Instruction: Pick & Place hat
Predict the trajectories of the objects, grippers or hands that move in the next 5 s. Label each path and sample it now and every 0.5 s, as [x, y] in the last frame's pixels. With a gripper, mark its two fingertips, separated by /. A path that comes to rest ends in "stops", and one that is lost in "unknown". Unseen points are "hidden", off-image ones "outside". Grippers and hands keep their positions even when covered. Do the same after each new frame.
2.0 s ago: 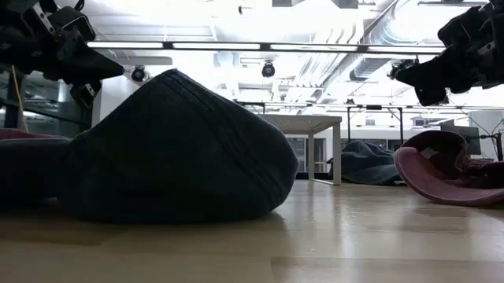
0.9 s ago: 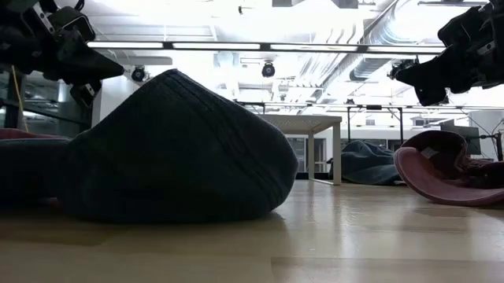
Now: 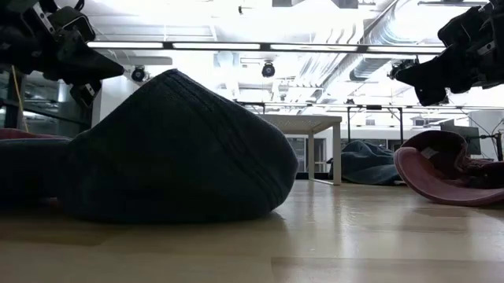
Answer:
robot's right gripper: [398, 77]/[397, 77] [398, 77]/[397, 78] [398, 77]/[397, 78] [398, 77]/[397, 78] [398, 77]/[397, 78] [398, 77]/[397, 77] [404, 73]/[403, 73] [417, 73]/[417, 74] [418, 58]/[417, 59] [429, 102]/[420, 105] [428, 146]/[399, 148]

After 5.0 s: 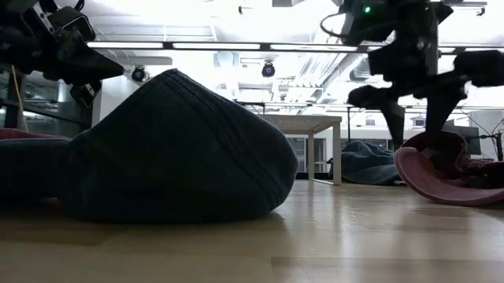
maroon baseball cap: [453, 170] [452, 170] [453, 169] [421, 131] [378, 61] [334, 39] [308, 26] [298, 14] [298, 16] [303, 25] [303, 26]
robot's left gripper: [122, 71]/[122, 71] [122, 71]/[122, 71] [122, 71]/[122, 71] [122, 71]/[122, 71] [122, 71]/[122, 71] [122, 71]/[122, 71] [122, 71]/[122, 71] [122, 71]/[122, 71] [122, 71]/[122, 71] [131, 73]/[131, 73] [135, 50]/[135, 50]
robot's right gripper: [428, 146]/[399, 148] [429, 162]/[406, 163] [420, 162]/[418, 162] [386, 94]/[386, 94] [365, 8]/[365, 8] outside outside outside outside outside outside

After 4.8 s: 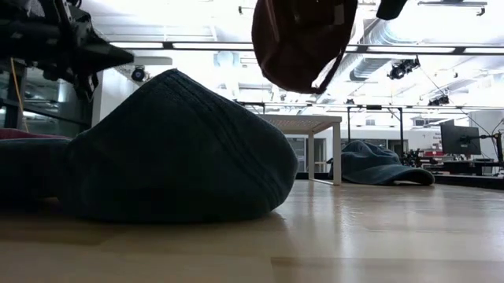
maroon baseball cap: [305, 28] [299, 24] [294, 21] [288, 18] [267, 20] [247, 22] [226, 24] [219, 19] [215, 14] [215, 12] [209, 19]
robot's left gripper: [134, 57]/[134, 57] [137, 58]/[137, 58] [141, 71]/[142, 63] [159, 67]/[158, 34] [172, 33]/outside [170, 19]/outside [169, 14]/outside [166, 11]/outside outside stops

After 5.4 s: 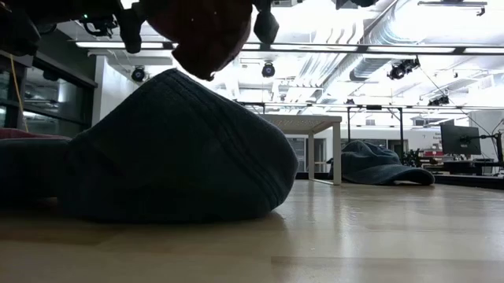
maroon baseball cap: [200, 21] [198, 24] [200, 18] [202, 17] [203, 19] [202, 18] [204, 13] [205, 11] [205, 14] stops
robot's left gripper: [169, 1]/outside outside outside outside outside outside outside outside outside stops
robot's right gripper: outside outside [226, 5]/[227, 0] [228, 7]/[232, 5] [232, 21]/[237, 19] outside outside outside/[242, 10] [225, 8]/[229, 22] [222, 13]/[226, 24] [219, 15]/[221, 22]

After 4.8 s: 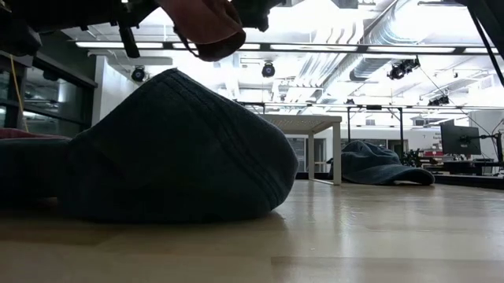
maroon baseball cap: [205, 15] [205, 15] [205, 16] [207, 18] [213, 20] [218, 22] [243, 16] [282, 30] [287, 48] [292, 66] [292, 71]
robot's left gripper: outside outside outside outside [173, 0]/outside [174, 8]/[173, 1] stops
robot's right gripper: [219, 16]/[223, 25] [220, 18]/[222, 23] [226, 20]/[226, 21] [234, 8]/[234, 8] outside outside outside outside [294, 10]/[294, 10] [299, 27]/[299, 27] [302, 31]/[302, 31]

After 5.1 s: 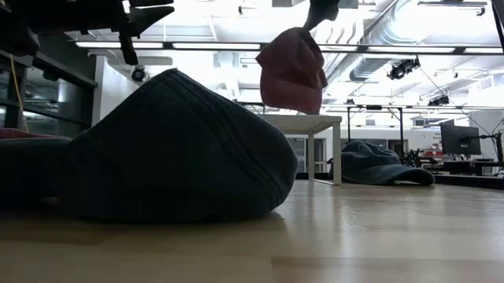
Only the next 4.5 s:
maroon baseball cap: [292, 71] [298, 63] [298, 66] [299, 69] [304, 82] [293, 85] [289, 88] [288, 93] [288, 97] [289, 99]
robot's right gripper: [303, 33]/[303, 33] [305, 20]/[305, 20] [314, 19]/[314, 19] [309, 24]/[309, 24] [302, 49]/[302, 49] [292, 55]/[292, 55] [286, 63]/[286, 63] [284, 75]/[284, 75] [285, 81]/[285, 81] [283, 88]/[283, 88]

